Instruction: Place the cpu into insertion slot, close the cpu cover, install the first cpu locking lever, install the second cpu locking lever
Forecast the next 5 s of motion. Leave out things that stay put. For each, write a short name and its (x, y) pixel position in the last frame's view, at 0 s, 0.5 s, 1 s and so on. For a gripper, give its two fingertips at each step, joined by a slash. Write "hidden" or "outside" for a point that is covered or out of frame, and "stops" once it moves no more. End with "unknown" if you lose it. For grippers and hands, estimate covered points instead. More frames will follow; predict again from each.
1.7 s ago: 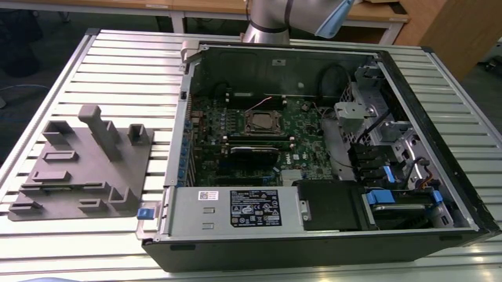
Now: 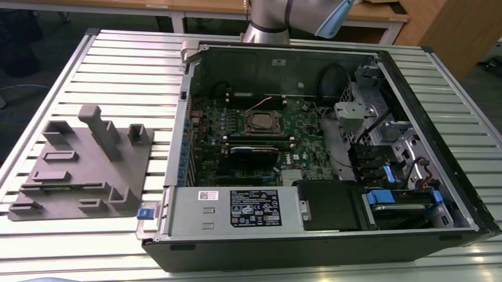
gripper: outside outside outside outside outside (274, 2)/(273, 2) (273, 8)/(273, 8) (272, 13)/(272, 13) (272, 13)/(272, 13) (272, 16)/(271, 16) (271, 22)/(271, 22)

